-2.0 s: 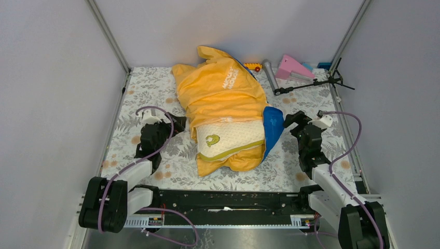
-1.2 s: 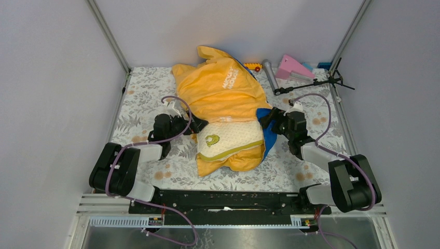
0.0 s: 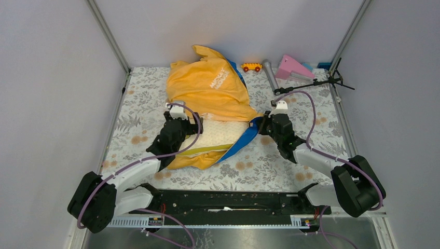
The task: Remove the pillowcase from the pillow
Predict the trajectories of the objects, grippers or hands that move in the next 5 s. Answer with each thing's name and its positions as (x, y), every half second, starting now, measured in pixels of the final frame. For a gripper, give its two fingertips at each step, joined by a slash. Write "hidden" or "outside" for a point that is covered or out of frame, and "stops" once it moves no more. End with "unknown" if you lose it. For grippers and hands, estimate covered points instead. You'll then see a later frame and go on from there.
robot's left gripper: (184, 117)/(202, 118) (187, 117)/(206, 120) (196, 117)/(196, 117) (234, 138)/(234, 138) (227, 130)/(228, 131) (207, 120)/(211, 121) (204, 120)/(210, 122) (203, 120)/(210, 122) (203, 120)/(212, 123) (206, 121)/(216, 124) (199, 118)/(217, 124)
robot's right gripper: (258, 121)/(258, 121) (258, 121)/(258, 121) (255, 123)/(255, 123) (246, 125)/(246, 125) (248, 108)/(248, 108) (263, 97)/(281, 102) (261, 129)/(276, 135) (251, 137)/(264, 141) (261, 125)/(261, 125) (281, 125)/(281, 125) (267, 126)/(276, 128)

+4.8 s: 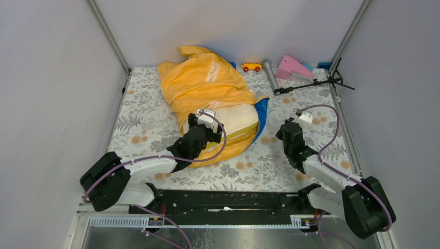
yellow and blue pillowcase: (210, 102) (211, 103) (212, 100) (214, 102) (217, 103) (218, 105) (218, 105) (218, 105) (223, 111) (223, 117) (223, 118)
white pillow with green trim: (213, 108) (214, 108) (215, 107) (217, 107) (218, 107) (219, 107) (219, 107) (220, 108) (226, 113) (227, 116) (226, 117)
robot's left gripper: (202, 120)/(221, 126) (191, 115)/(210, 118) (187, 116)/(206, 118) (189, 116)/(208, 119) (192, 117)/(208, 119) (192, 116)/(204, 115) (185, 115)/(196, 113) (195, 116)/(195, 116) (213, 122)/(213, 122) (230, 134)/(230, 134) (214, 121)/(215, 121)
robot's right gripper: (282, 126)/(282, 126) (250, 132)/(263, 132) (265, 129)/(265, 129) (277, 128)/(277, 128) (277, 128)/(277, 128) (276, 128)/(276, 128) (274, 127)/(274, 127) (274, 128)/(274, 128) (270, 130)/(270, 130) (270, 130)/(272, 131) (268, 125)/(283, 133)

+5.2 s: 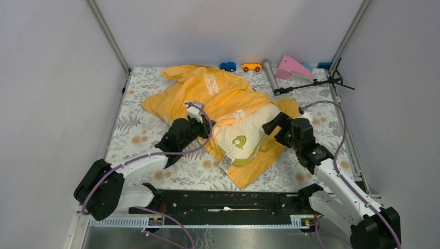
yellow and blue pillowcase: (223, 118) (224, 117) (225, 116) (233, 115) (239, 120) (229, 117) (229, 119) (232, 123) (233, 124) (232, 124) (231, 130)
white pillow with green trim: (225, 117) (228, 116) (232, 116) (245, 118) (249, 122) (238, 121) (238, 123) (242, 127) (245, 129) (250, 130) (259, 130)
robot's left gripper: (214, 121)/(215, 121) (214, 122)/(215, 122) (206, 120)/(206, 120) (196, 118)/(196, 118) (180, 118)/(190, 116) (197, 117)/(212, 119) (217, 113)/(233, 119) (241, 118)/(254, 129) (249, 128)/(256, 135) (220, 115)/(220, 115) (212, 121)/(218, 122)
robot's right gripper: (263, 126)/(278, 134) (253, 135)/(265, 145) (265, 132)/(265, 132) (293, 129)/(293, 129) (279, 130)/(279, 131) (265, 133)/(265, 133) (267, 136)/(267, 136) (269, 138)/(269, 138) (269, 138)/(269, 138) (284, 132)/(284, 132) (281, 127)/(281, 127)

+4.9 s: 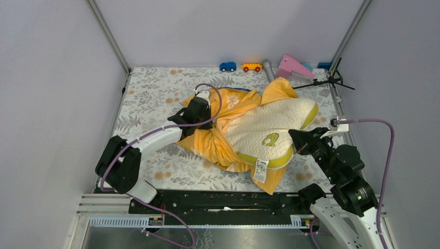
yellow and blue pillowcase: (232, 129) (229, 132) (229, 131) (230, 131) (219, 126) (213, 123) (214, 123) (214, 125) (218, 130) (211, 135) (204, 138)
white pillow with green trim: (261, 130) (253, 128) (257, 128) (262, 129) (252, 135) (246, 138) (246, 138) (247, 139) (253, 138) (256, 135) (255, 133)
robot's left gripper: (211, 122)/(212, 122) (221, 124)/(233, 129) (206, 139)/(224, 142) (188, 137)/(198, 134) (188, 129)/(189, 128) (191, 130)/(191, 130) (188, 131)/(188, 131) (188, 132)/(188, 132) (183, 132)/(183, 132) (178, 131)/(178, 130) (162, 136)/(162, 136)
robot's right gripper: (291, 129)/(291, 129) (274, 124)/(274, 124) (276, 124)/(276, 124) (306, 126)/(306, 126) (268, 127)/(285, 127) (257, 125)/(274, 121) (227, 144)/(244, 135) (225, 152)/(240, 141) (249, 136)/(249, 136) (268, 133)/(268, 133) (273, 129)/(273, 129)

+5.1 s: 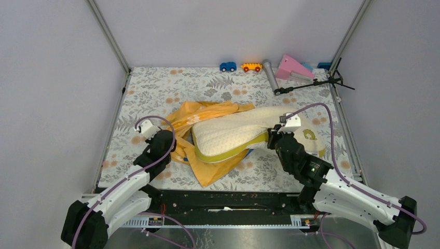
yellow and blue pillowcase: (204, 138) (202, 133) (192, 134) (186, 136) (188, 136) (189, 135) (197, 134) (194, 132) (179, 128) (166, 127) (159, 123)
white pillow with green trim: (254, 133) (252, 129) (250, 132) (250, 135) (252, 137) (258, 134) (306, 116) (294, 118) (278, 116) (265, 117) (256, 113)
robot's left gripper: (166, 134)/(167, 134) (166, 137)/(166, 137) (147, 148)/(147, 148) (169, 135)/(169, 135) (185, 131)/(185, 131) (174, 133)/(174, 133) (147, 147)/(147, 147) (140, 111)/(140, 111) (154, 103)/(156, 98) (165, 109)/(183, 99) (162, 125)/(180, 119)
robot's right gripper: (270, 128)/(270, 128) (269, 127)/(269, 127) (285, 127)/(285, 127) (253, 127)/(271, 126) (212, 151)/(228, 140) (226, 144)/(226, 144) (275, 115)/(275, 115) (260, 102)/(260, 102) (238, 94)/(248, 95) (251, 105)/(270, 105) (266, 119)/(284, 124)

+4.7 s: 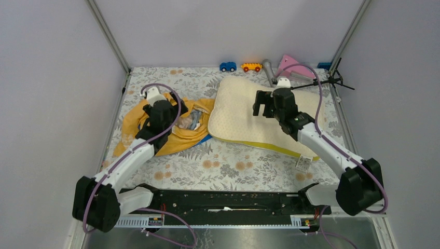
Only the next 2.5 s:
yellow and blue pillowcase: (166, 127) (155, 121) (147, 117) stops
white pillow with green trim: (264, 117) (251, 111) (241, 107) (242, 107) (243, 106) (246, 107)
robot's left gripper: (165, 110)/(183, 101) (162, 124)/(181, 119) (163, 122)/(181, 117) (158, 124)/(178, 121) (150, 127)/(169, 123) (151, 127)/(170, 124)
robot's right gripper: (254, 106)/(273, 106) (265, 120)/(283, 124) (232, 107)/(249, 107) (276, 116)/(296, 117) (281, 119)/(300, 120) (287, 117)/(306, 119)

